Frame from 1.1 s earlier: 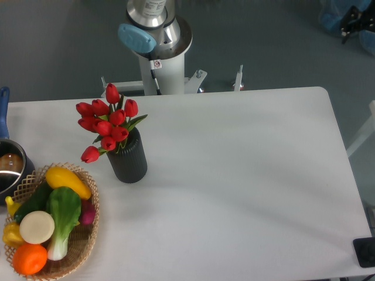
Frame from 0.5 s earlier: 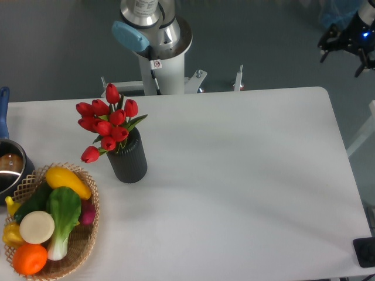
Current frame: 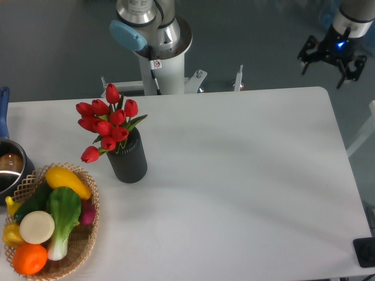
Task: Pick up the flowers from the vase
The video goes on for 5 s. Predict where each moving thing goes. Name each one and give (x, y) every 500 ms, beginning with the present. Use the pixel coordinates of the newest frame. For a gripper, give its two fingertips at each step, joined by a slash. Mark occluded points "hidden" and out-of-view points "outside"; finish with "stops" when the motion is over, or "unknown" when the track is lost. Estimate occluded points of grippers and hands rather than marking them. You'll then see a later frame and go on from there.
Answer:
red tulip bouquet: (111, 125) (111, 125) (111, 125) (111, 125) (111, 125) (111, 125) (111, 125) (111, 125) (109, 124) (121, 124) (127, 119)
gripper: (337, 86)/(304, 73) (315, 86)/(281, 75) (259, 97)/(227, 84) (242, 102)/(211, 87) (221, 111)/(189, 93) (199, 132)/(170, 110) (169, 141)/(144, 117) (143, 134)/(121, 108) (113, 127)/(109, 121) (134, 126)/(134, 126) (130, 114)/(130, 114)

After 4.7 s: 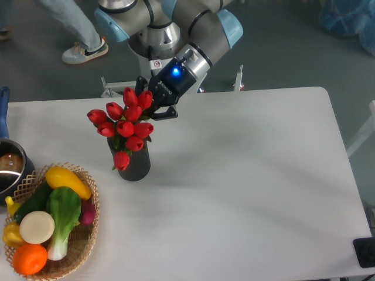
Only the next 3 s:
red tulip bouquet: (125, 125) (127, 116) (146, 106) (166, 96) (198, 90) (275, 99) (314, 109)
gripper: (133, 124)/(133, 124) (132, 113)/(132, 113) (135, 104)/(135, 104) (138, 93)/(138, 93) (193, 86)/(193, 86) (284, 94)/(284, 94) (302, 96)/(302, 96)

